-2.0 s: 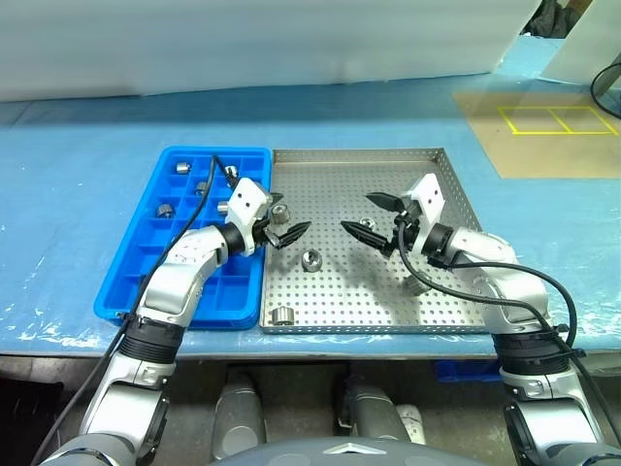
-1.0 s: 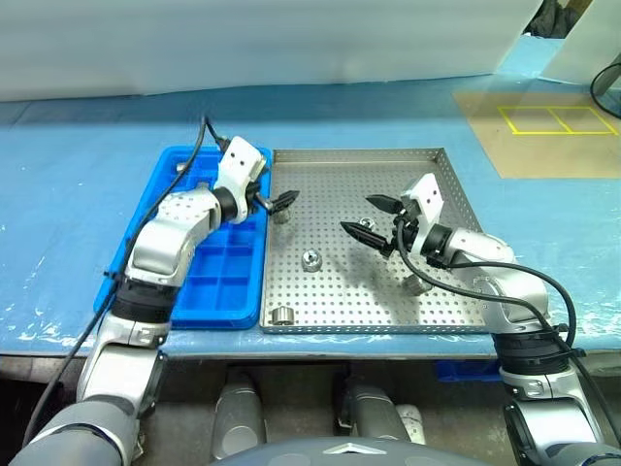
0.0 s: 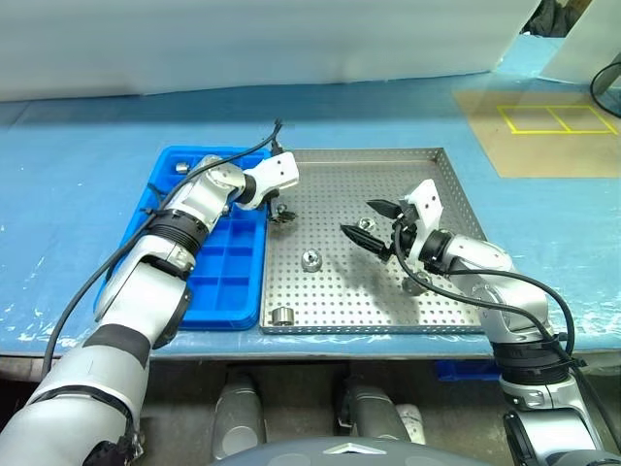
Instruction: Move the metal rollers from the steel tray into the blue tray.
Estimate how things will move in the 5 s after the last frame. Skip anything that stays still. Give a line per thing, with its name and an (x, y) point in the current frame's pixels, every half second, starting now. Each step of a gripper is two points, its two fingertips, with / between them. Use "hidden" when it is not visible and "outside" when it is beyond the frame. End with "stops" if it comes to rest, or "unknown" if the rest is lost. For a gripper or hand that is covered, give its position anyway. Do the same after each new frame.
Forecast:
metal roller: (280, 214) (280, 214) (278, 216) (284, 212) (301, 175) (268, 144) (202, 189) (165, 235) (156, 246) hidden hidden
left gripper: (296, 217)/(277, 197) (283, 227)/(278, 204) (276, 230)/(278, 209) (285, 220)/(284, 204) (310, 180)/(300, 169) (278, 146)/(260, 139) (213, 189)/(193, 188) (177, 230)/(157, 233) (191, 239)/(170, 238) (247, 238)/(223, 225) (302, 237)/(276, 211)
right gripper: (340, 226)/(366, 202) (338, 228)/(365, 206) (336, 229)/(364, 206) (336, 227)/(363, 204) (333, 228)/(360, 203) (327, 228)/(352, 201) (320, 231)/(343, 203) (316, 235)/(336, 206) (320, 239)/(339, 209) (332, 245)/(350, 216) (343, 252)/(362, 223)

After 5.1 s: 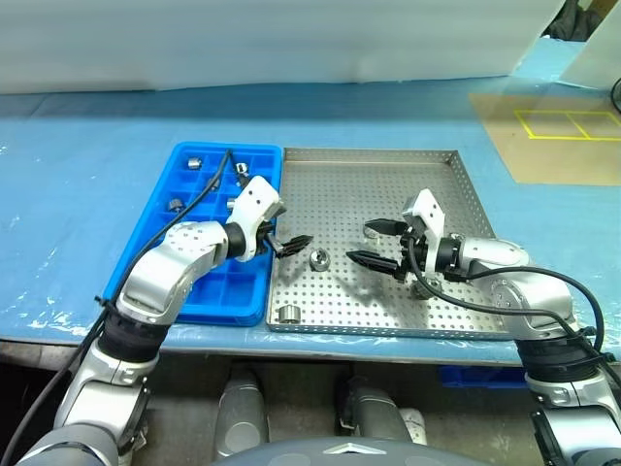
metal roller: (289, 314) (281, 316) (282, 316) (282, 316) (284, 314) (286, 313) (292, 295) (306, 252) (286, 245) (284, 242) (308, 247)
metal roller: (319, 259) (310, 258) (311, 259) (311, 259) (311, 259) (311, 259) (311, 258) (310, 255) (296, 242) (295, 237) (324, 241)
metal roller: (426, 287) (414, 282) hidden hidden hidden hidden hidden hidden (420, 285) (428, 287) (430, 288)
left gripper: (313, 237)/(286, 209) (314, 273)/(304, 236) (288, 303)/(291, 261) (279, 321)/(288, 278) (286, 321)/(293, 289) (292, 321)/(297, 300) (300, 304)/(303, 289) (311, 262)/(310, 249) (288, 244)/(283, 235) (285, 240)/(283, 231) (311, 242)/(311, 234)
right gripper: (345, 253)/(364, 224) (354, 263)/(373, 235) (355, 266)/(375, 237) (354, 268)/(375, 239) (353, 268)/(374, 239) (353, 267)/(374, 239) (353, 266)/(373, 238) (351, 265)/(373, 237) (340, 263)/(358, 233) (328, 260)/(343, 229) (325, 258)/(338, 231)

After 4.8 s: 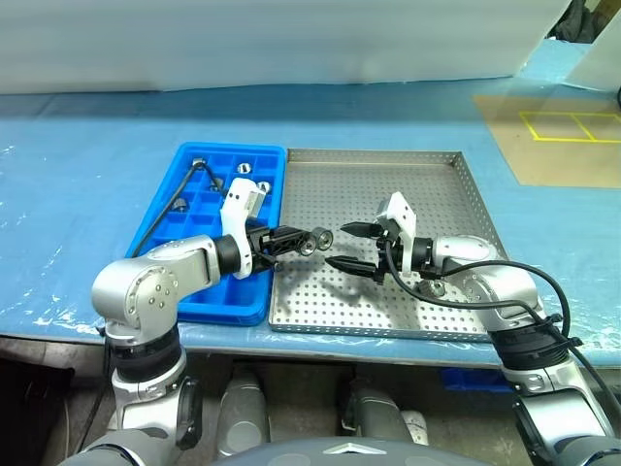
metal roller: (306, 245) (310, 249) (314, 253) (313, 253) (314, 251) (316, 248) (285, 243) (248, 221) (225, 213) (212, 217) (203, 219)
metal roller: (321, 239) (327, 244) (332, 249) (330, 247) (331, 241) (332, 235) (373, 227) (388, 220) (372, 213) (365, 215) (361, 217)
left gripper: (308, 241)/(310, 232) (315, 244)/(313, 236) (321, 247)/(315, 239) (320, 246)/(314, 238) (316, 247)/(311, 239) (311, 250)/(308, 240) (280, 245)/(276, 236) (244, 224)/(238, 217) (224, 217)/(215, 211) (212, 221)/(204, 215) (206, 221)/(196, 217)
right gripper: (324, 259)/(340, 228) (327, 257)/(336, 235) (329, 254)/(334, 241) (327, 254)/(332, 240) (329, 248)/(334, 234) (331, 241)/(337, 226) (370, 233)/(377, 220) (385, 225)/(392, 213) (369, 219)/(377, 207) (363, 221)/(371, 209) (359, 223)/(367, 210)

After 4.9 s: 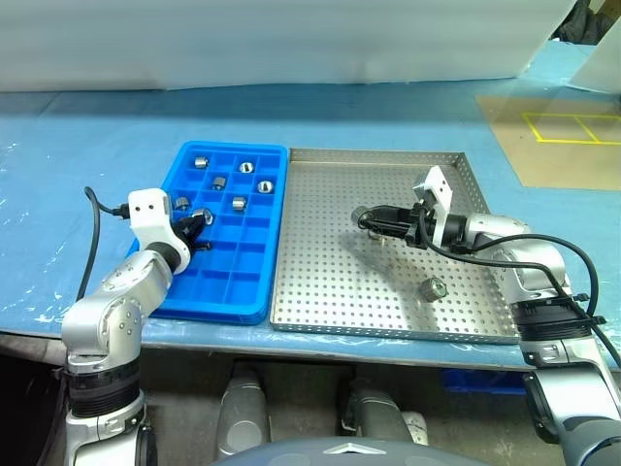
metal roller: hidden hidden hidden hidden hidden hidden hidden (146, 263) (144, 265) (153, 259) (174, 247)
metal roller: (203, 217) (201, 224) (201, 226) (202, 225) hidden hidden hidden (190, 231) hidden hidden (226, 217)
metal roller: (361, 217) (363, 220) (363, 221) (361, 220) (330, 252) (318, 250) (311, 245) (304, 240) (300, 224) (250, 219) (192, 250)
metal roller: (378, 231) (378, 231) (378, 231) (376, 230) hidden hidden hidden (363, 226) (362, 226) hidden hidden
metal roller: (433, 289) (433, 289) (432, 289) (431, 288) (431, 289) (429, 288) (421, 285) (414, 283) (414, 283) (423, 287) (440, 297)
left gripper: (206, 220)/(196, 216) (208, 223)/(197, 221) (211, 220)/(193, 218) (215, 214)/(185, 210) (259, 218)/(231, 209) (305, 233)/(282, 215) (319, 250)/(303, 228) (320, 255)/(308, 233) (317, 232)/(300, 216) (268, 219)/(245, 213) (211, 244)/(186, 245)
right gripper: (359, 222)/(367, 210) (361, 226)/(369, 213) (360, 227)/(369, 214) (358, 226)/(367, 214) (328, 251)/(336, 232) (326, 254)/(335, 231) (340, 259)/(352, 237) (351, 263)/(363, 241) (342, 255)/(355, 233) (322, 244)/(333, 222) (302, 245)/(309, 221)

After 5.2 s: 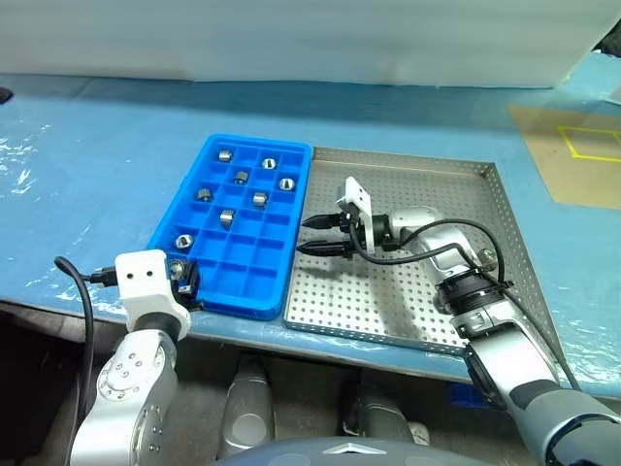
metal roller: (183, 242) (187, 240) hidden (165, 251) (161, 253) (158, 255) (158, 254) (170, 247) (188, 238) (190, 238) (173, 246)
metal roller: (226, 217) (230, 216) (230, 216) hidden hidden hidden (201, 225) (215, 220) (232, 215) (236, 214) hidden
metal roller: hidden hidden hidden (377, 229) (361, 217) (345, 205) (315, 192) (264, 206) (239, 237) (249, 247) hidden
metal roller: (446, 302) (450, 305) (446, 301) (434, 291) (430, 289) (426, 287) (424, 286) hidden (457, 303) (456, 304) (438, 294)
left gripper: (194, 263)/(170, 264) (206, 254)/(177, 253) (240, 233)/(197, 225) (269, 214)/(229, 201) (281, 230)/(246, 211) (294, 246)/(263, 221) (291, 258)/(259, 232) (266, 272)/(230, 250) (258, 282)/(218, 262) (269, 270)/(230, 248) (302, 249)/(272, 223)
right gripper: (296, 249)/(301, 224) (302, 246)/(306, 222) (315, 240)/(323, 217) (336, 232)/(348, 211) (331, 222)/(343, 203) (325, 212)/(339, 196) (300, 201)/(317, 184) (253, 216)/(267, 198) (228, 248)/(241, 224) (251, 248)/(264, 217) (333, 216)/(355, 193)

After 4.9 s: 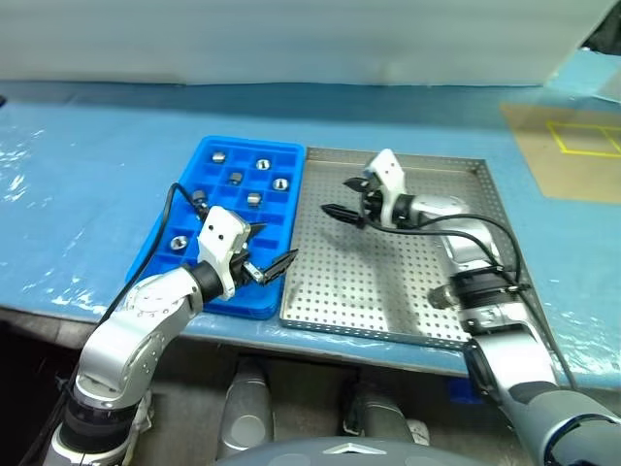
metal roller: (179, 243) (152, 259) (146, 262) (147, 262) (156, 256) (165, 251) (171, 249) (173, 249) (166, 253) (148, 263) (146, 265)
metal roller: hidden (189, 230) (189, 230) (189, 230) hidden (210, 222) (214, 220) (217, 219) hidden (188, 231) (190, 231)
metal roller: (442, 297) (421, 283) (417, 278) (398, 258) (317, 211) (282, 207) (260, 222) (263, 227) (260, 230) (246, 233) (244, 233)
left gripper: (298, 249)/(267, 224) (316, 249)/(291, 219) (320, 256)/(299, 224) (315, 256)/(292, 225) (295, 262)/(265, 236) (283, 265)/(249, 243) (273, 268)/(237, 249) (280, 260)/(245, 238) (303, 250)/(273, 225) (332, 248)/(307, 218) (340, 249)/(315, 217)
right gripper: (321, 207)/(343, 183) (382, 255)/(404, 233) (407, 279)/(426, 259) (388, 262)/(403, 247) (304, 218)/(318, 203) (269, 214)/(282, 200) (247, 230)/(259, 213) (260, 219)/(276, 194) (321, 209)/(340, 187) (406, 231)/(423, 220) (425, 243)/(439, 230)

